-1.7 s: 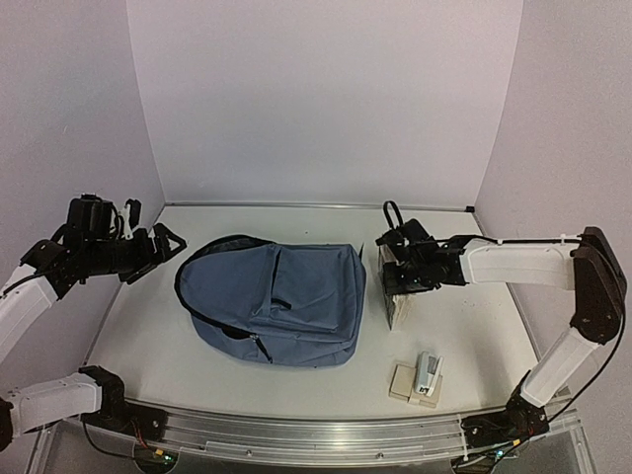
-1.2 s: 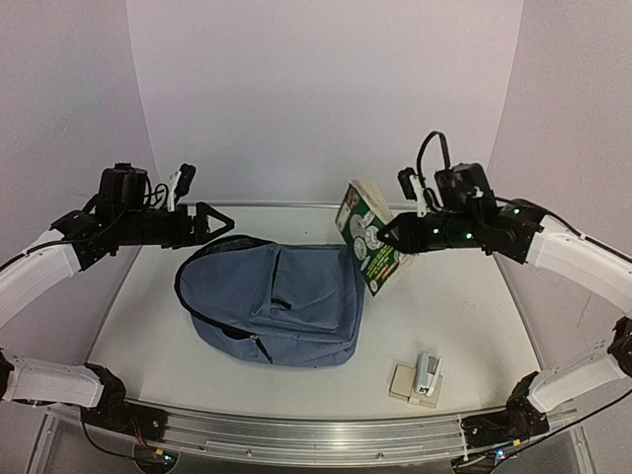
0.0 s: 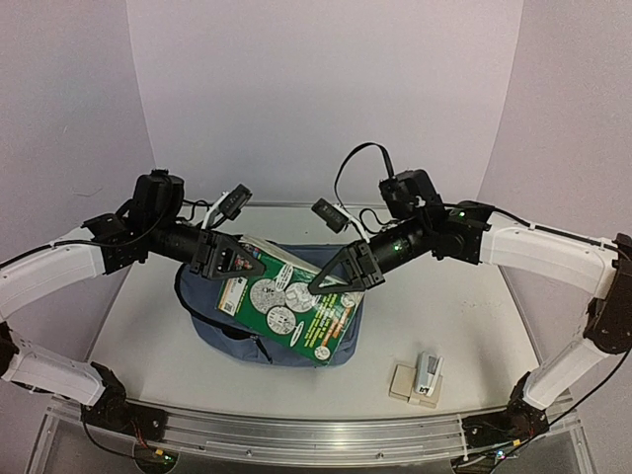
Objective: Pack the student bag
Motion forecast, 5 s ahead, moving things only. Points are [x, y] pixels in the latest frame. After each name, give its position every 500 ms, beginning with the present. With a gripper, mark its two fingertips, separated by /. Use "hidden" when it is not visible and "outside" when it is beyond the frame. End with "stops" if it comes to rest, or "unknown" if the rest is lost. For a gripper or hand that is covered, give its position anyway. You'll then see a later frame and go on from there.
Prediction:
green paperback book: [289, 299] [245, 272] [200, 245] [161, 226] [149, 236] [168, 255] [206, 268] [241, 268] hidden hidden hidden
left gripper: [263, 260]/[264, 272] [220, 240]/[221, 250] [177, 220]/[178, 228] [141, 207]/[141, 213] [127, 219]/[126, 225] [144, 238]/[143, 243] [183, 248]/[183, 253] [221, 246]/[221, 252] [195, 247]/[194, 253] [169, 247]/[167, 255] [174, 264]/[172, 272]
right gripper: [310, 289]/[319, 280] [265, 300]/[277, 300] [220, 310]/[234, 320] [183, 317]/[197, 334] [184, 289]/[191, 298] [209, 263]/[212, 267] [225, 259]/[228, 264] [227, 260]/[230, 265] [232, 254]/[237, 269] [236, 249]/[243, 273] [279, 256]/[284, 278]

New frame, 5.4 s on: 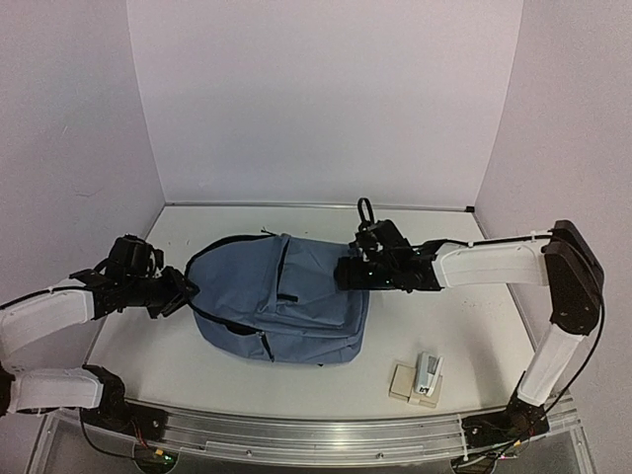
blue backpack: [279, 299] [291, 285] [299, 282] [299, 282] [299, 282] [299, 282] [301, 282] stops
left gripper: [199, 287]/[196, 293] [231, 255]/[230, 260] [243, 239]/[242, 243] [244, 273]/[242, 282] [259, 301]/[257, 317] [260, 305]/[259, 314] [256, 297]/[254, 302] [242, 284]/[240, 288] [228, 270]/[227, 274] stops
right gripper: [336, 269]/[337, 280] [355, 284]/[357, 289] [332, 289]/[334, 293] [324, 292]/[326, 297] [326, 290]/[328, 295] [325, 292]/[327, 297] [311, 308]/[314, 313] [306, 318]/[310, 327] [300, 329]/[306, 341] [274, 312]/[279, 320] [261, 306]/[265, 311]

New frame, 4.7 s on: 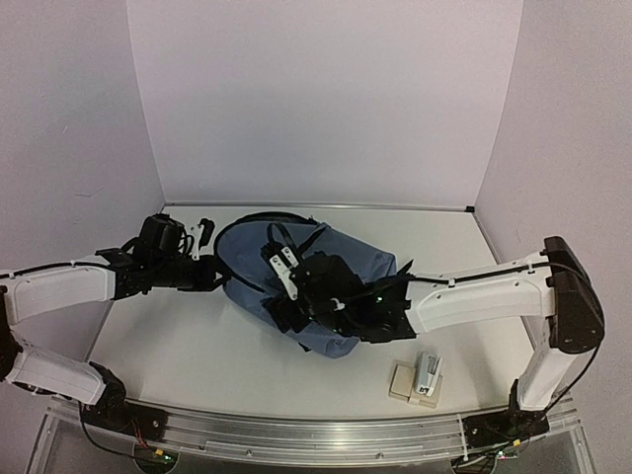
blue backpack: [306, 281] [306, 285] [305, 289] [306, 292] [309, 295] [309, 296] [309, 297] [304, 296] [302, 298] [302, 299] [310, 300]
left gripper: [231, 275]/[230, 278] [223, 270]/[222, 274] [215, 266]/[214, 270] [212, 265]/[210, 269] [215, 268]/[213, 274] [211, 274]/[209, 279] [206, 277]/[204, 283] [203, 271]/[201, 276] [207, 272]/[205, 276] [208, 277]/[206, 281] [217, 279]/[215, 284]
right gripper: [262, 302]/[266, 307] [261, 309]/[264, 313] [259, 315]/[263, 319] [260, 318]/[264, 322] [265, 314]/[269, 318] [237, 311]/[241, 315] [218, 313]/[222, 317] [229, 324]/[233, 328] [221, 312]/[226, 316] [213, 310]/[218, 314] [236, 316]/[240, 320]

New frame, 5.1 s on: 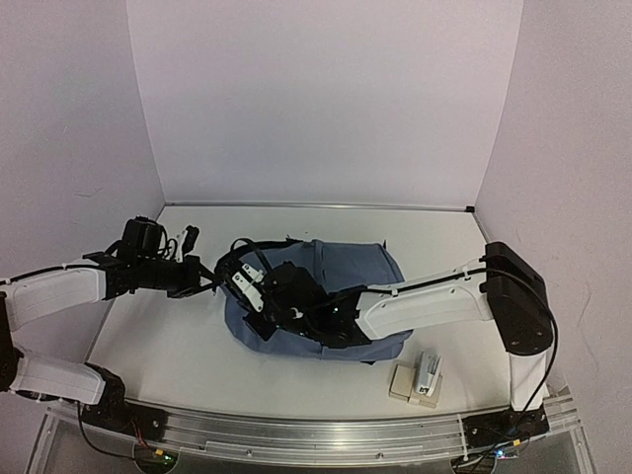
blue backpack: [313, 300] [315, 299] [315, 301] [314, 300] [317, 303] [320, 307] [321, 311] [316, 314] [311, 317] [306, 321] [305, 322]
left gripper: [220, 279]/[218, 284] [223, 276]/[221, 281] [220, 277]/[218, 281] [222, 267]/[220, 271] [228, 273]/[226, 278] [231, 274]/[229, 278] [231, 278]/[229, 283] [226, 274]/[224, 278] [221, 268]/[219, 273] [216, 263]/[214, 268] [214, 266]/[212, 271]
right gripper: [244, 317]/[248, 321] [251, 317]/[255, 321] [242, 331]/[246, 335] [234, 332]/[238, 336] [224, 303]/[228, 308] [241, 321]/[245, 325] [247, 337]/[251, 341] [236, 328]/[241, 332] [224, 318]/[229, 322] [212, 308]/[217, 312] [210, 311]/[215, 315]

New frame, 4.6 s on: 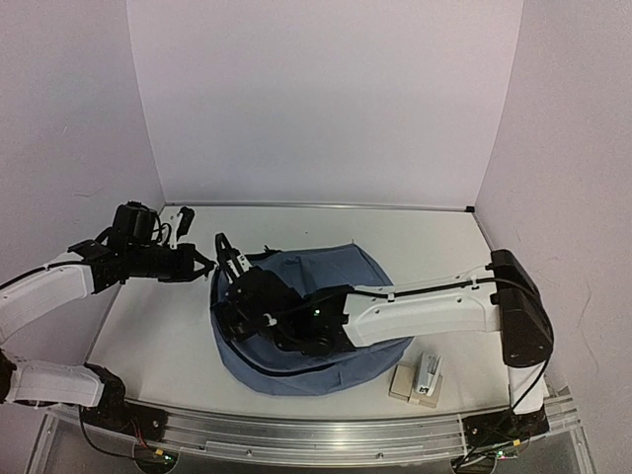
blue backpack: [306, 321] [305, 322] [303, 322] [302, 323] [301, 323] [299, 323] [297, 322] [308, 298] stops
left gripper: [215, 263]/[213, 268] [213, 266]/[211, 271] [211, 270]/[209, 274] [209, 273]/[207, 277] [207, 273]/[205, 277] [206, 272]/[204, 276] [206, 272]/[204, 276] [220, 280]/[218, 285] [225, 283]/[223, 288] [223, 283]/[221, 288] [219, 282]/[217, 287]
right gripper: [211, 307]/[216, 311] [209, 311]/[214, 316] [207, 315]/[212, 320] [211, 319]/[216, 325] [296, 318]/[300, 324] [381, 316]/[384, 323] [386, 321]/[389, 327] [381, 258]/[383, 264] [316, 244]/[324, 259] [257, 295]/[263, 304] [229, 329]/[234, 335]

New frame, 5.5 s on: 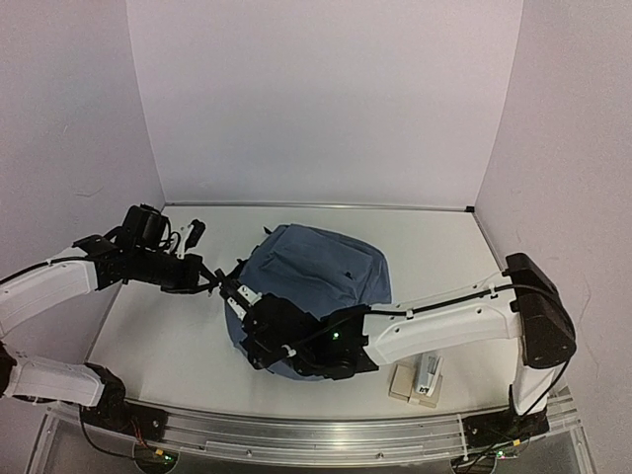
blue backpack: [306, 301] [310, 306] [311, 306] [314, 304] [315, 303] [315, 303] [311, 304] [279, 301] [269, 300] stops
left gripper: [220, 280]/[218, 284] [230, 272]/[228, 276] [241, 263]/[238, 268] [239, 222]/[237, 226] [231, 220]/[226, 227] [242, 284]/[216, 307] [241, 294]/[238, 298] [248, 227]/[245, 231] [221, 234]/[204, 249] [199, 275]/[174, 300] [202, 290]/[195, 298]
right gripper: [241, 343]/[246, 348] [248, 354]/[253, 359] [251, 353]/[256, 357] [227, 344]/[253, 380] [306, 250]/[314, 271] [365, 248]/[376, 257] [368, 260]/[372, 265] [325, 310]/[329, 314] [287, 317]/[291, 321] [260, 310]/[264, 315] [256, 313]/[260, 317]

